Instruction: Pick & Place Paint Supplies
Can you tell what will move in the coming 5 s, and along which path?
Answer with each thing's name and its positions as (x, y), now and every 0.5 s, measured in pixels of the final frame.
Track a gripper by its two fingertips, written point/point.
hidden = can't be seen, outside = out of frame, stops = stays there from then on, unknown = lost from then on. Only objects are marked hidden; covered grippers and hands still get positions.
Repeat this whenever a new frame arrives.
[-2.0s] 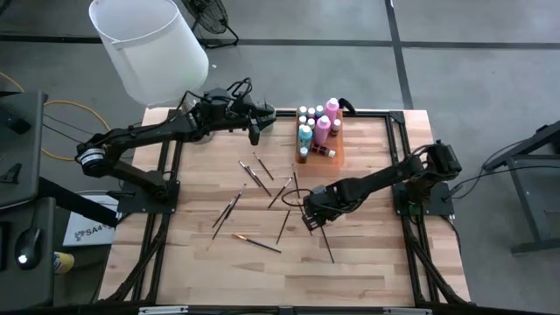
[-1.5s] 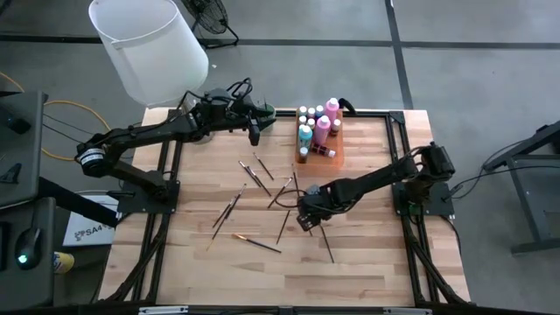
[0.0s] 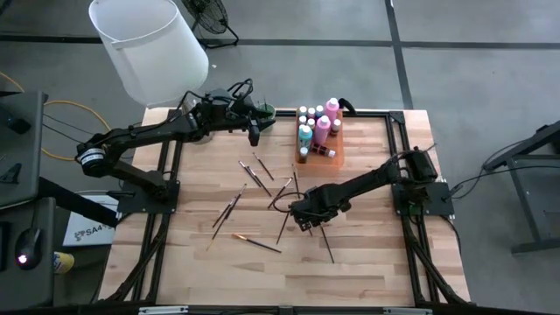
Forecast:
thin black paintbrush: (326, 240) (326, 240) (329, 238) (325, 227) (316, 188) (303, 151) (292, 149) (283, 150) (282, 149) (276, 139) (267, 121)
robot's left gripper: (272, 113)/(275, 119) (271, 115)/(274, 121) (271, 114)/(274, 121) (271, 115)/(274, 121) (277, 128)/(276, 134) (283, 136)/(282, 144) (288, 134)/(286, 148) (288, 132)/(288, 142) (288, 138)/(288, 138) (286, 131)/(286, 132) (275, 103)/(276, 103)
robot's right gripper: (317, 219)/(323, 216) (316, 222)/(321, 220) (319, 224)/(319, 224) (315, 215)/(315, 215) (311, 167)/(311, 167) (301, 130)/(301, 130) (289, 131)/(289, 131) (281, 135)/(281, 135) (282, 132)/(282, 132) (289, 125)/(293, 119) (303, 119)/(311, 108)

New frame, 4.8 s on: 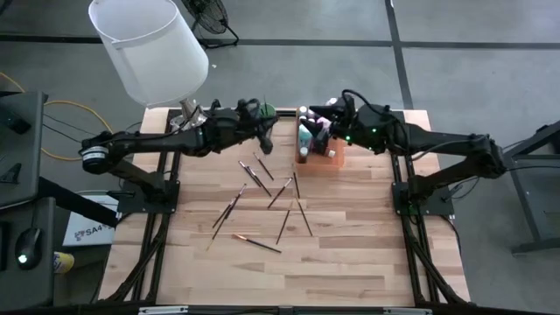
thin black paintbrush: (268, 123) (267, 118) (266, 114) stops
robot's left gripper: (278, 114)/(278, 114) (269, 89)/(269, 89) (269, 91)/(270, 92) (267, 87)/(275, 93) (268, 91)/(273, 100) (269, 106)/(273, 115) (273, 113)/(277, 123) stops
robot's right gripper: (301, 119)/(309, 108) (303, 120)/(312, 109) (303, 120)/(311, 110) (306, 131)/(314, 123) (297, 158)/(303, 153) (289, 172)/(293, 167) (298, 172)/(303, 168) (300, 194)/(306, 190) (288, 196)/(294, 193) stops

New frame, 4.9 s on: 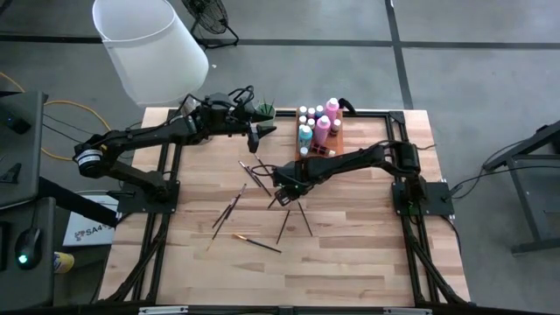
thin black paintbrush: (304, 216) (304, 216) (304, 216) (304, 216) (306, 215) (308, 213) (310, 212) (306, 201) (309, 168) (294, 155) (274, 148)
robot's left gripper: (272, 116)/(276, 126) (272, 117)/(276, 126) (272, 117)/(275, 127) (272, 117)/(275, 127) (272, 117)/(275, 127) (272, 117)/(275, 127) (272, 117)/(275, 127) (272, 118)/(275, 127) (275, 125)/(277, 134) (278, 134)/(276, 141) (278, 132)/(274, 140)
robot's right gripper: (292, 194)/(297, 191) (290, 194)/(295, 191) (292, 198)/(297, 195) (292, 199)/(297, 196) (294, 199)/(299, 196) (297, 198)/(298, 198) (296, 198)/(297, 198) (292, 186)/(292, 186) (300, 144)/(300, 144) (282, 122)/(282, 122) (268, 125)/(268, 125)

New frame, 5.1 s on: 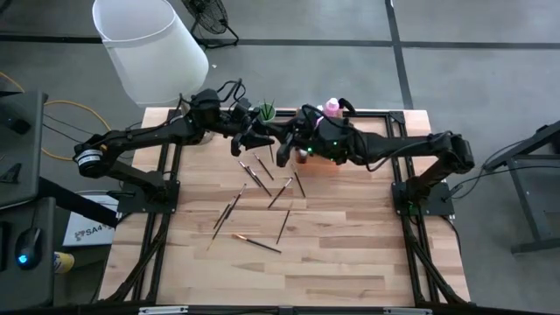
thin black paintbrush: (270, 146) (268, 135) (267, 125) (265, 114) (265, 108) (265, 110) stops
robot's left gripper: (278, 132)/(274, 140) (276, 136)/(276, 136) (278, 133)/(278, 133) (275, 107)/(275, 107) (271, 94)/(271, 95) (268, 96)/(269, 97) (265, 93)/(272, 97) (265, 94)/(272, 100) (263, 99)/(268, 106) (261, 112)/(265, 120) (244, 115)/(247, 126)
robot's right gripper: (267, 124)/(267, 124) (269, 120)/(269, 120) (267, 129)/(273, 122) (290, 115)/(302, 105) (291, 117)/(303, 106) (291, 118)/(303, 107) (291, 119)/(303, 108) (294, 135)/(306, 125) (289, 154)/(299, 151) (261, 175)/(267, 170) (255, 192)/(264, 189)

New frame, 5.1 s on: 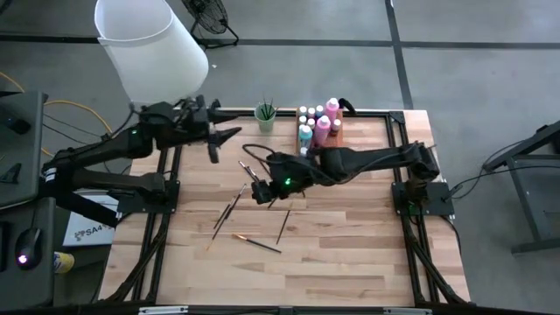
thin black paintbrush: (284, 223) (284, 223) (284, 223) (284, 223) (284, 223) (285, 221) (286, 218) (286, 196) (277, 161) (273, 151) (272, 151)
robot's left gripper: (238, 114)/(241, 125) (227, 123)/(229, 135) (228, 130)/(229, 141) (228, 130)/(229, 142) (228, 130)/(229, 142) (228, 130)/(229, 142) (228, 130)/(229, 142) (233, 136)/(234, 147) (252, 141)/(250, 151) (269, 136)/(264, 151) (275, 139)/(273, 151)
robot's right gripper: (254, 196)/(263, 194) (273, 201)/(283, 201) (286, 201)/(295, 202) (287, 203)/(296, 204) (288, 205)/(295, 206) (293, 206)/(293, 206) (289, 203)/(290, 203) (282, 172)/(282, 172) (277, 136)/(277, 136) (270, 134)/(270, 134) (268, 134)/(268, 134)

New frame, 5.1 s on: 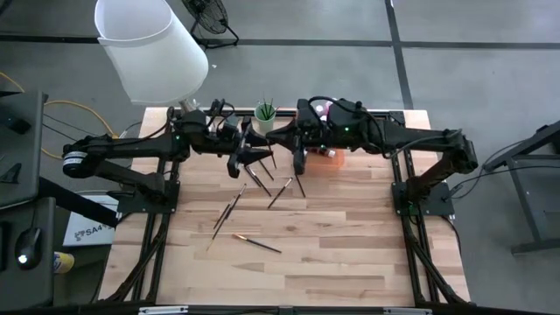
thin black paintbrush: (271, 151) (273, 157) (269, 136) (266, 109) stops
robot's left gripper: (275, 140)/(273, 149) (274, 145)/(274, 145) (271, 128)/(271, 128) (268, 96)/(268, 96) (264, 94)/(268, 96) (265, 95)/(275, 102) (274, 124)/(280, 130) (275, 126)/(276, 129) (259, 136)/(259, 137) (252, 146)/(252, 148) (252, 146)/(252, 148)
robot's right gripper: (268, 135)/(268, 135) (269, 134)/(269, 134) (292, 133)/(297, 121) (302, 125)/(309, 112) (304, 117)/(313, 105) (305, 119)/(314, 107) (320, 143)/(329, 133) (301, 175)/(312, 168) (298, 195)/(310, 190) (296, 193)/(307, 187) (296, 189)/(306, 184)

